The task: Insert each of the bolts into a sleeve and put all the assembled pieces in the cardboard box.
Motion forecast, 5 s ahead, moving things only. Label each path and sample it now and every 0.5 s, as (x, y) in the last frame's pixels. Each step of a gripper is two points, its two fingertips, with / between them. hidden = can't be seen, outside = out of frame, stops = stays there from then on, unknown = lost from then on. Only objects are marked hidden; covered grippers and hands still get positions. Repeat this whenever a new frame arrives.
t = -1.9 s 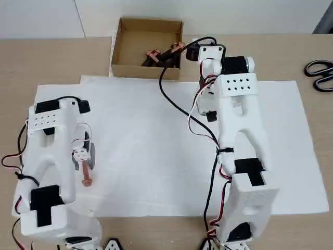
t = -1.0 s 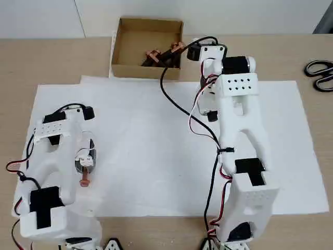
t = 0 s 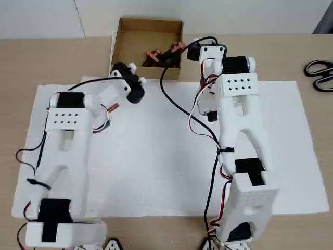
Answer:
copper bolt: (104, 113) (113, 121) (119, 128) (119, 128) (119, 128) (119, 128) (119, 128) (119, 128) (115, 133) (111, 130) (113, 137)
small white paper sheet: (149, 145) (149, 145) (149, 145) (149, 145) (149, 145) (149, 145) (149, 145) (149, 145) (142, 158) stops
left gripper: (104, 118)/(99, 111) (109, 124)/(106, 116) (108, 128)/(105, 117) (101, 121)/(115, 121) (99, 133)/(111, 125) (101, 138)/(114, 125) (105, 141)/(122, 125) (107, 140)/(124, 124) (109, 136)/(117, 131) (108, 130)/(116, 131) (108, 132)/(118, 135)

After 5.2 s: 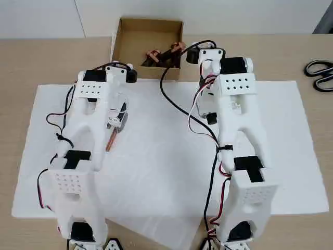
copper bolt: (113, 136) (113, 136) (110, 129) (106, 121) (99, 110) (94, 99) (99, 100) (115, 103) (134, 105) (150, 108) (153, 116)
black sleeve: (211, 114) (211, 114) hidden hidden (231, 81) (229, 108) hidden hidden hidden (163, 149) (163, 149)
left gripper: (108, 129)/(119, 132) (109, 131)/(119, 134) (106, 124)/(115, 127) (103, 116)/(112, 119) (95, 104)/(105, 105) (90, 96)/(100, 96) (94, 100)/(105, 98) (111, 102)/(121, 101) (130, 105)/(141, 103) (146, 108)/(157, 107) (149, 115)/(160, 114)
right gripper: (205, 116)/(216, 114) (205, 116)/(216, 114) (209, 105)/(221, 103) (213, 94)/(225, 93) (220, 83)/(233, 81) (221, 105)/(236, 104) (195, 120)/(207, 116) (179, 131)/(191, 125) (167, 141)/(179, 135) (157, 149)/(169, 143) (157, 149)/(169, 143)

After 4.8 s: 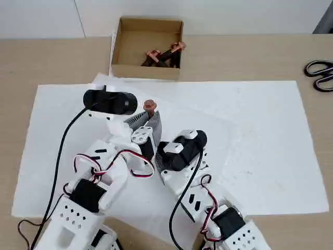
copper bolt: (150, 112) (157, 121) (155, 126) (156, 133) (158, 139) (158, 141) hidden (177, 140) hidden hidden hidden
black sleeve: (163, 149) hidden hidden hidden hidden hidden hidden (177, 145) hidden hidden hidden
left gripper: (147, 111)/(157, 110) (153, 121)/(164, 120) (151, 126)/(162, 126) (152, 132)/(163, 132) (153, 138)/(164, 139) (150, 137)/(164, 139) (142, 131)/(163, 135) (107, 135)/(131, 136) (78, 133)/(103, 133) (72, 138)/(97, 137) (72, 138)/(97, 137)
right gripper: (157, 149)/(169, 143) (157, 149)/(169, 143) (156, 150)/(168, 144) (156, 150)/(168, 144) (156, 150)/(168, 144) (156, 150)/(168, 144) (156, 150)/(169, 143) (172, 128)/(185, 124) (176, 73)/(188, 69) (162, 34)/(173, 31) (157, 44)/(169, 42)

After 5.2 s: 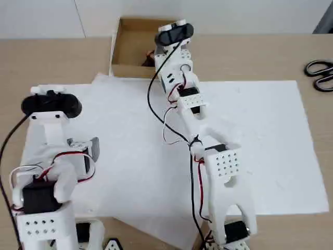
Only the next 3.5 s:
left gripper: (72, 138)/(97, 137) (71, 138)/(97, 137) (66, 129)/(92, 128) (64, 135)/(91, 132) (63, 139)/(90, 135) (77, 154)/(101, 152) (83, 162)/(107, 161) (84, 164)/(107, 162)
right gripper: (157, 43)/(173, 40) (169, 34)/(187, 30) (187, 11)/(212, 5) (215, 77)/(246, 72) (226, 132)/(254, 127) (220, 143)/(245, 140) (215, 155)/(238, 151) (213, 160)/(236, 156)

